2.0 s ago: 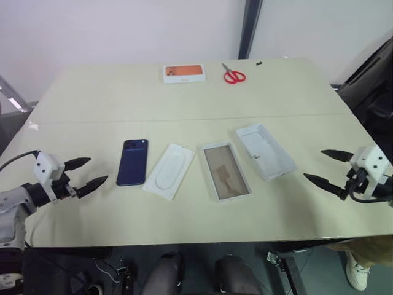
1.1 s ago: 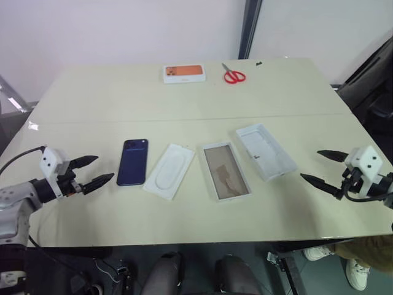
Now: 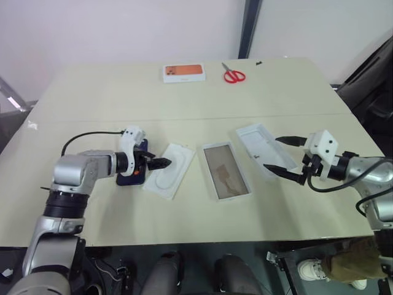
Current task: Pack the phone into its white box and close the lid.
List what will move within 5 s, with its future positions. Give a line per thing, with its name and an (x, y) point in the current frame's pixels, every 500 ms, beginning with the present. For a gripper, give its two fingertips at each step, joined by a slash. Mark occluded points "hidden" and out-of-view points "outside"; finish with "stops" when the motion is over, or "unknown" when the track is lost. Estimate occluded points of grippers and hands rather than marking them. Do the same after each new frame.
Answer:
white molded insert tray: (170, 171) (170, 171) (170, 172) (172, 169) (173, 165) (176, 156) (177, 149) (187, 145) (199, 156) (205, 156) (207, 156)
white box base with brown interior: (226, 171) (226, 171) (226, 171) (226, 171) (226, 171) (225, 170) (221, 165) (205, 161) (210, 159) stops
left gripper: (156, 156)/(172, 162) (162, 162)/(177, 162) (161, 166)/(173, 164) (162, 165)/(169, 163) (163, 162)/(167, 160) (165, 154)/(169, 153) (166, 148)/(169, 147) (175, 145)/(179, 143) (186, 155)/(190, 153) (192, 154)/(197, 151) (187, 151)/(195, 148)
right gripper: (275, 139)/(263, 164) (275, 141)/(263, 166) (274, 140)/(262, 165) (260, 152)/(252, 179) (244, 169)/(240, 198) (230, 180)/(229, 206) (218, 186)/(216, 193) (210, 175)/(208, 191) (247, 162)/(242, 181) (248, 158)/(243, 177) (238, 157)/(233, 173)

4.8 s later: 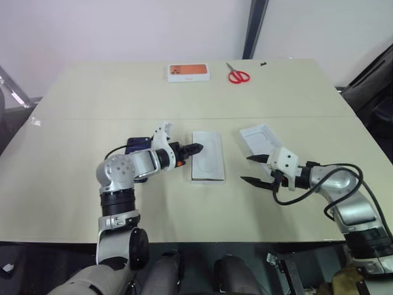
dark blue phone: (136, 160) (134, 161) (132, 161) (131, 162) (130, 162) (127, 163) (127, 163) (130, 162) (139, 161) stops
white molded insert tray: (208, 155) (205, 156) (203, 157) (202, 157) (201, 157) (199, 157) (198, 157) (200, 157) (203, 159) stops
white box base with brown interior: (208, 159) (206, 159) (204, 159) (203, 158) (202, 158) (199, 158) (198, 158) (200, 159) (203, 160) stops
white box lid with blue phone picture: (268, 152) (267, 151) (265, 151) (264, 151) (263, 150) (260, 150) (259, 150) (261, 151) (265, 152) stops
left gripper: (195, 152)/(203, 146) (175, 149)/(183, 150) (156, 147)/(163, 154) (150, 146)/(157, 156) (147, 145)/(154, 154) (122, 148)/(130, 151) (113, 158)/(123, 156) (119, 162)/(130, 159) (130, 163)/(142, 159) (132, 162)/(144, 157) (140, 168)/(146, 165)
right gripper: (246, 158)/(240, 177) (227, 155)/(223, 167) (207, 152)/(205, 158) (198, 153)/(198, 155) (197, 149)/(197, 151) (180, 135)/(179, 137) (150, 152)/(148, 154) (143, 163)/(142, 166) (150, 162)/(149, 165) stops

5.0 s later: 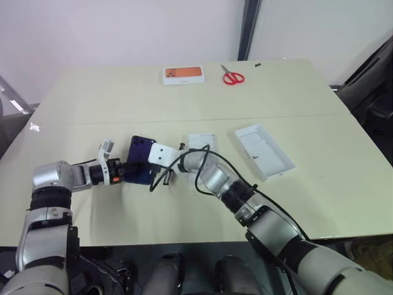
dark blue phone: (140, 160) (143, 160) (147, 160) (148, 150) (151, 147) (154, 151) (155, 152) (155, 151) (158, 149) (181, 161) (192, 169)
white molded insert tray: (203, 159) (202, 158) (201, 158) (202, 157) (203, 156) (204, 155) (201, 159) (194, 167) (191, 170) stops
white box base with brown interior: (203, 160) (202, 159) (201, 159) (202, 158) (203, 157) (204, 157) (201, 160) (195, 168) (191, 171) stops
left gripper: (140, 168)/(146, 165) (141, 167)/(146, 164) (142, 166)/(147, 163) (144, 157)/(148, 154) (147, 154)/(151, 151) (150, 158)/(154, 155) (151, 158)/(154, 155) (151, 157)/(154, 154) (154, 155)/(158, 152) (171, 164)/(176, 157) (178, 166)/(185, 155)
right gripper: (152, 162)/(151, 164) (160, 152)/(159, 155) (173, 144)/(170, 148) (188, 162)/(186, 178) (199, 175)/(198, 192) (201, 178)/(201, 185) (198, 183)/(197, 187) (192, 188)/(191, 197) (189, 175)/(186, 194) (211, 151)/(205, 168) (223, 145)/(216, 160)

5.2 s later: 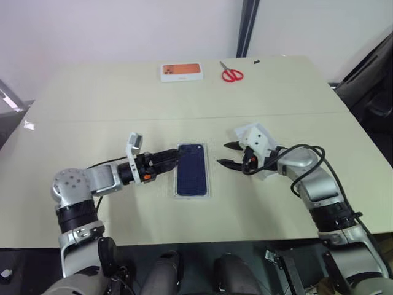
dark blue phone: (192, 170) (192, 170) (193, 170) (219, 165) (233, 166) stops
white molded insert tray: (192, 170) (192, 170) (193, 170) (219, 165) (233, 166) stops
white box base with brown interior: (192, 171) (192, 171) (193, 171) (219, 165) (233, 167) stops
left gripper: (178, 163)/(186, 151) (175, 166)/(181, 160) (174, 173)/(176, 171) (201, 171)/(204, 170) (214, 169)/(216, 168) (209, 165)/(212, 163) (196, 146)/(204, 150) (182, 145)/(191, 165) (182, 151)/(189, 178) (183, 160)/(189, 189) (184, 157)/(192, 185)
right gripper: (223, 145)/(216, 160) (218, 154)/(213, 163) (211, 166)/(210, 167) (233, 156)/(233, 157) (249, 162)/(247, 163) (249, 162)/(248, 163) (261, 135)/(252, 147) (266, 148)/(251, 169) (264, 144)/(250, 170) (261, 147)/(251, 167) (259, 156)/(254, 163)

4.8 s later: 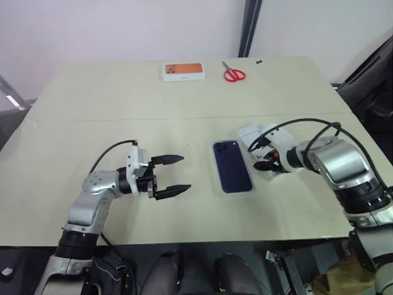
white box lid with blue phone picture: (265, 151) (266, 143) (236, 144) (206, 146) (205, 160) (213, 161) (226, 163) (233, 166) (237, 165) (240, 166) (241, 167)
left gripper: (184, 158)/(192, 186) (185, 157)/(193, 184) (180, 148)/(190, 172) (176, 139)/(187, 160) (189, 157)/(195, 165) (203, 158)/(205, 160) (216, 153)/(219, 155) (212, 158)/(215, 160) (212, 162)/(215, 163) (218, 161)/(221, 162) (217, 159)/(220, 160)
right gripper: (260, 157)/(253, 165) (259, 154)/(257, 159) (232, 156)/(230, 157) (205, 158)/(203, 155) (203, 168)/(200, 166) (218, 159)/(215, 156) (248, 143)/(239, 148) (255, 145)/(249, 150) (252, 150)/(250, 151) (253, 152)/(252, 153) (253, 154)/(252, 155)

